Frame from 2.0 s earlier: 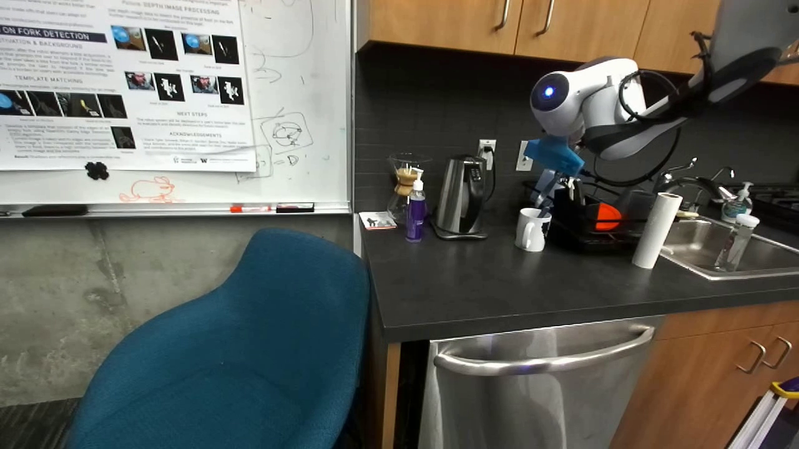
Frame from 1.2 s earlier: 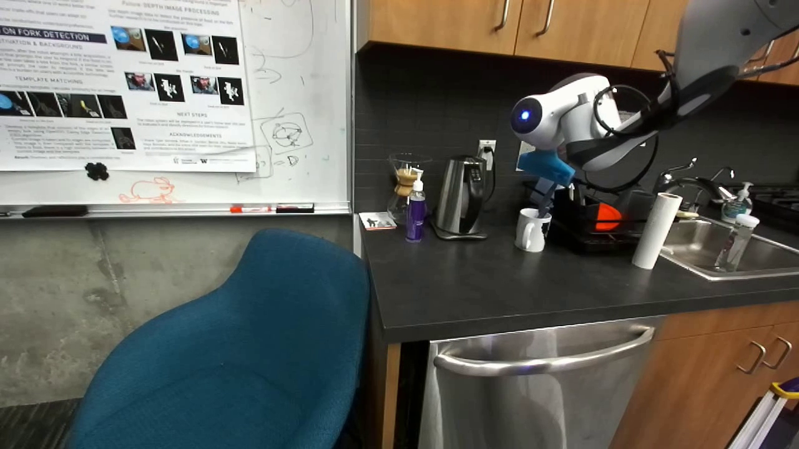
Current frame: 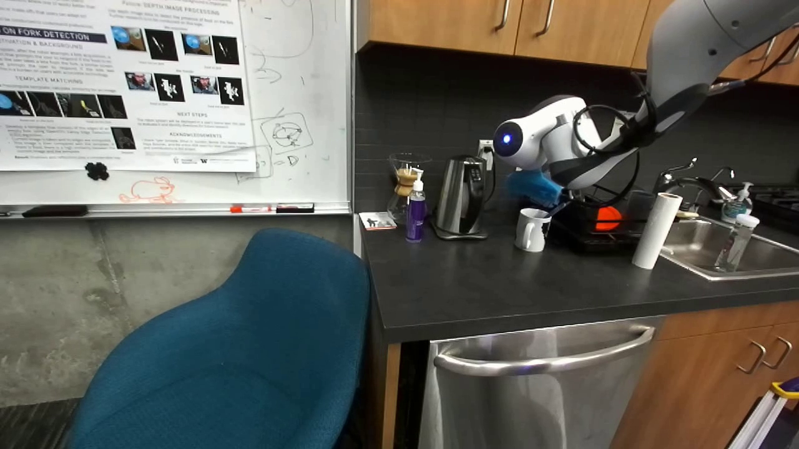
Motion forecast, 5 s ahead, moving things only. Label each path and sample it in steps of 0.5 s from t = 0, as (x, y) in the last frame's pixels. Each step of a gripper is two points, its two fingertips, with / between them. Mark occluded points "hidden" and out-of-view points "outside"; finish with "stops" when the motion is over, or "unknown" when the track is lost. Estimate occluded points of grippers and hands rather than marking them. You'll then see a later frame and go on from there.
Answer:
gripper: (564, 165)/(558, 164) (553, 166)/(537, 162) (552, 168)/(520, 163) (546, 180)/(513, 176) (546, 203)/(515, 202) (550, 208)/(520, 212) (575, 190)/(547, 195) (560, 207)/(530, 208) (555, 217)/(521, 211) (555, 227)/(521, 219) (551, 225)/(518, 216)

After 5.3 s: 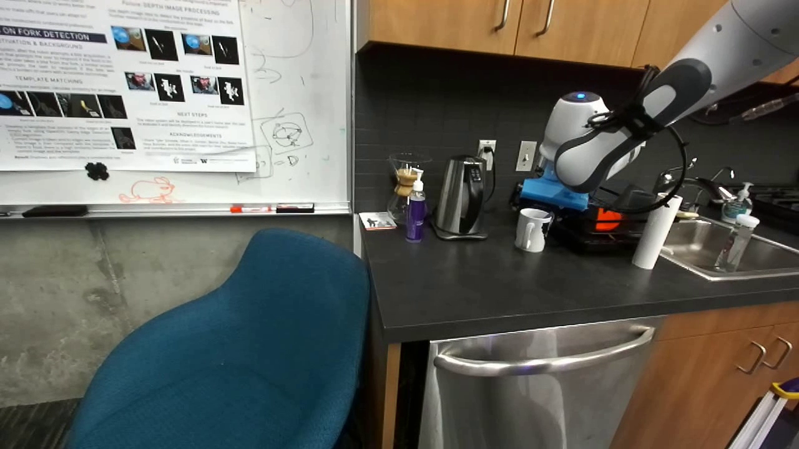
white mug: (533, 231) (533, 231) (531, 231) (529, 231) (525, 231) (518, 236) (508, 242) (496, 247) (485, 254) (477, 254) (465, 251)
purple plastic utensil: hidden hidden hidden hidden hidden hidden hidden hidden hidden (478, 237) (458, 236)
gripper: (550, 225)/(517, 217) (547, 227)/(515, 220) (540, 233)/(520, 228) (531, 235)/(524, 233) (528, 237)/(521, 235) (525, 244)/(517, 243) (520, 253)/(513, 253) (510, 265)/(503, 266) (503, 264)/(498, 267) (494, 252)/(489, 254) (482, 250)/(477, 252)

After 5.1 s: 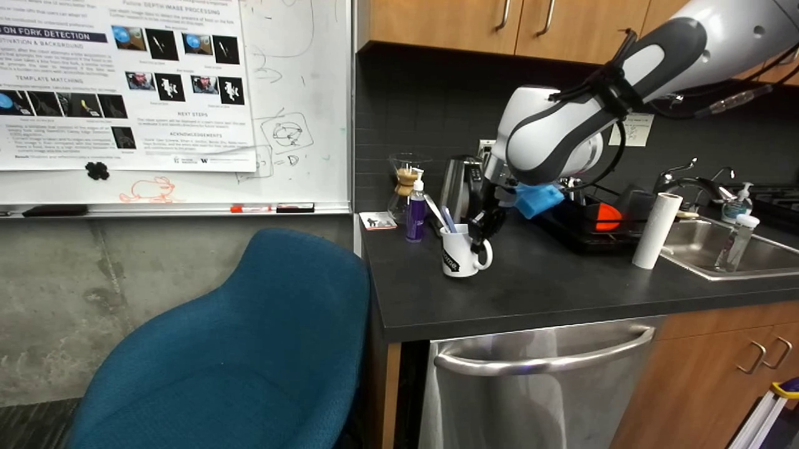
white mug: (463, 251) (441, 245) (428, 241) stops
purple plastic utensil: (456, 236) (435, 229) (422, 224) stops
white plastic utensil: (447, 228) (427, 221) (414, 218) stops
gripper: (480, 249)/(475, 252) (458, 244)/(453, 246) (441, 240)/(437, 242) (439, 239)/(434, 241) (446, 236)/(436, 241) (459, 236)/(442, 245) (483, 236)/(467, 245) (523, 235)/(508, 243) (558, 235)/(543, 244) (583, 227)/(568, 237) (607, 218)/(594, 227)

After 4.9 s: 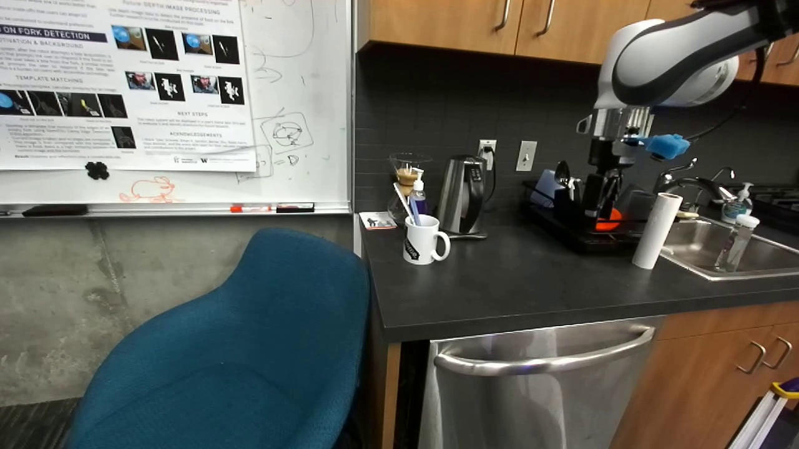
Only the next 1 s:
gripper: (603, 220)/(590, 229) (625, 207)/(616, 214) (626, 207)/(617, 214)

